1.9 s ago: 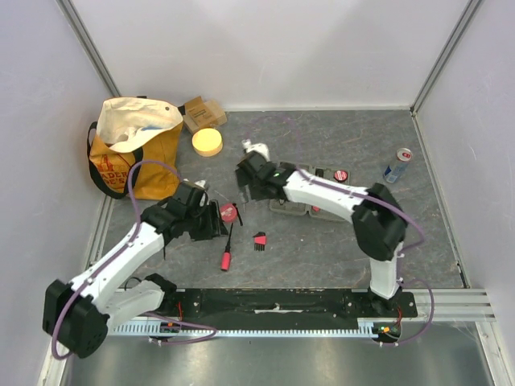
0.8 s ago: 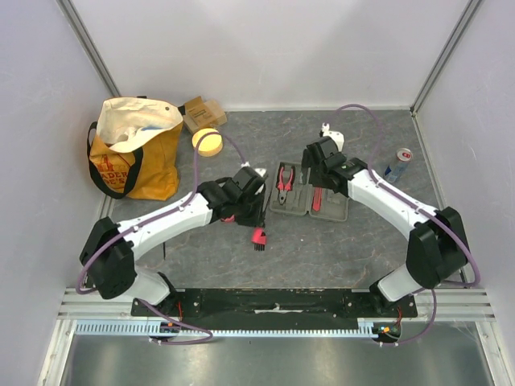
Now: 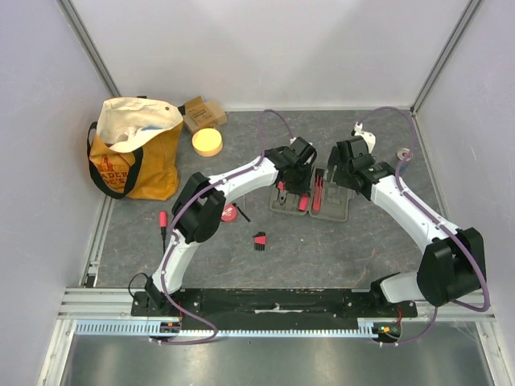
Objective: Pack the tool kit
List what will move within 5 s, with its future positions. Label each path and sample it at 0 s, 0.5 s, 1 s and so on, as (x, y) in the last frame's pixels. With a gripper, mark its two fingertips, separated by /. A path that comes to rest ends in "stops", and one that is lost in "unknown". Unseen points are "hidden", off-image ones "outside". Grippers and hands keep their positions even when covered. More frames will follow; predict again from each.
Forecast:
robot's left gripper: (307, 195)/(307, 195) (300, 197)/(307, 197) (301, 198)/(303, 198) (301, 198)/(302, 198) (301, 198)/(301, 198) (301, 198)/(301, 198) (298, 202)/(298, 202) (290, 188)/(292, 187) (208, 192)/(224, 186) (163, 220)/(184, 209) (155, 225)/(170, 216)
robot's right gripper: (329, 176)/(351, 181) (329, 176)/(351, 182) (325, 177)/(340, 181) (309, 175)/(313, 176) (305, 173)/(305, 173) (307, 174)/(307, 174) (307, 174)/(307, 174) (306, 164)/(308, 164) (298, 156)/(310, 159) (293, 164)/(307, 166) (296, 170)/(310, 172)

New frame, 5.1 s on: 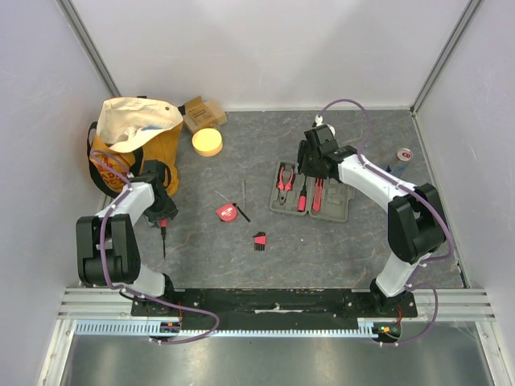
red-handled screwdriver: (163, 229) (170, 229) (175, 228) (235, 184) (289, 165) (300, 176) (300, 180) (297, 181) (296, 182) (294, 183) (289, 182)
robot's left gripper: (158, 225)/(170, 219) (166, 227)/(171, 224) (175, 228)/(175, 228) (230, 189)/(230, 189) (297, 168)/(297, 168) (301, 182)/(301, 182) (298, 183)/(298, 183) (293, 183)/(300, 183) (290, 183)/(293, 183) (293, 201)/(295, 200) (292, 207)/(292, 207)
robot's right gripper: (297, 171)/(310, 173) (300, 168)/(314, 171) (302, 167)/(315, 170) (307, 164)/(321, 167) (324, 165)/(338, 169) (330, 169)/(344, 173) (330, 169)/(345, 174) (328, 170)/(342, 175) (309, 170)/(319, 172) (295, 174)/(300, 174) (297, 178)/(297, 178)

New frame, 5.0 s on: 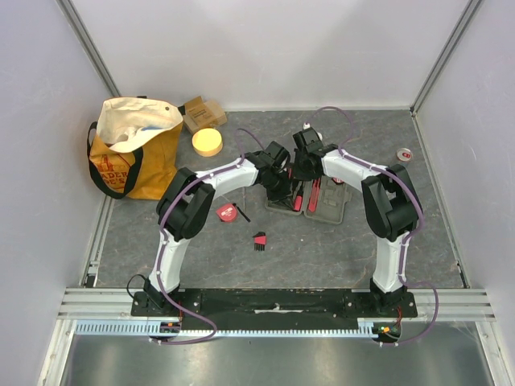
robot's left gripper: (292, 207)/(292, 207) (291, 208)/(291, 208) (293, 195)/(293, 195) (288, 198)/(288, 198) (290, 197)/(290, 197) (291, 200)/(291, 200) (292, 203)/(292, 203) (289, 200)/(290, 200) (246, 177)/(253, 175) (211, 197)/(219, 193) (209, 199)/(217, 195)
robot's right gripper: (297, 178)/(297, 178) (297, 178)/(298, 178) (297, 178)/(298, 178) (297, 177)/(297, 177) (297, 177)/(297, 177) (297, 177)/(297, 177) (297, 177)/(297, 177) (298, 177)/(300, 178) (288, 165)/(299, 166) (246, 198)/(263, 192) (240, 188)/(249, 186)

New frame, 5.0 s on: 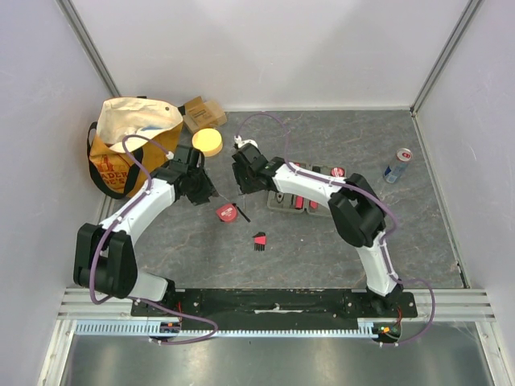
thin clear tester screwdriver: (244, 194) (244, 194) (247, 193) hidden (323, 176) (325, 181) stops
robot's left gripper: (209, 199)/(217, 194) (208, 202)/(216, 198) (208, 203)/(215, 198) (213, 198)/(220, 194) (219, 194)/(226, 190) stops
robot's right gripper: (241, 190)/(250, 187) (242, 188)/(246, 187) (245, 187)/(245, 187) (282, 153)/(282, 153) (317, 171)/(317, 171) (325, 178)/(325, 178) (326, 179)/(326, 179) (324, 178)/(331, 178) (323, 179)/(330, 179) (325, 176)/(327, 176) (325, 178)/(325, 178)

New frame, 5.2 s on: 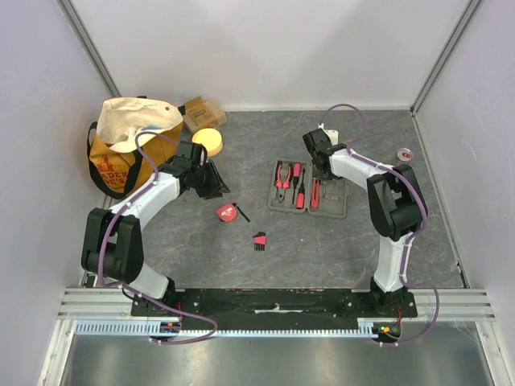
hex key set in red holder: (260, 240) (260, 240) (260, 240) (260, 240) (260, 240) (260, 240) (260, 240) (260, 240) (263, 239) (288, 207) (325, 184)
robot's left gripper: (222, 194)/(228, 190) (223, 194)/(229, 191) (224, 194)/(229, 191) (223, 191)/(229, 187) (214, 185)/(220, 182) (204, 194)/(211, 191) (203, 210)/(210, 207) (205, 215)/(212, 212) (206, 215)/(213, 213) (209, 213)/(216, 210) (219, 206)/(226, 202)
robot's right gripper: (326, 178)/(326, 178) (325, 177)/(325, 177) (325, 177)/(325, 177) (316, 151)/(330, 153) (275, 179)/(301, 177) (253, 231)/(279, 227) (253, 241)/(274, 239) (255, 239)/(270, 238) (260, 237)/(268, 237) (289, 200)/(297, 200) (327, 180)/(335, 179)

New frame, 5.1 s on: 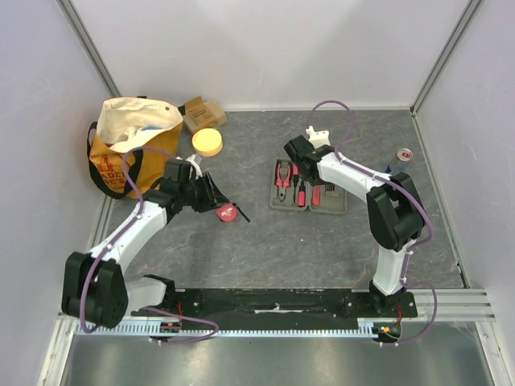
hex key set in red holder: (329, 182) (338, 180) (340, 182) (341, 183) (340, 184) (339, 185) stops
robot's left gripper: (221, 204)/(228, 201) (237, 194)/(243, 191) (244, 189)/(250, 187) (251, 184)/(256, 182) (252, 186)/(257, 183) (258, 183)/(263, 181) (264, 179)/(270, 177) (269, 184)/(275, 181) (268, 185)/(275, 182) (265, 173)/(272, 171) (228, 173)/(237, 170)
robot's right gripper: (328, 179)/(336, 179) (336, 179)/(344, 178) (337, 179)/(344, 178) (337, 181)/(346, 180) (337, 183)/(346, 181) (334, 185)/(345, 183) (331, 176)/(345, 176) (337, 180)/(339, 180) (335, 182)/(337, 182) (332, 172)/(339, 173) (290, 163)/(307, 162)

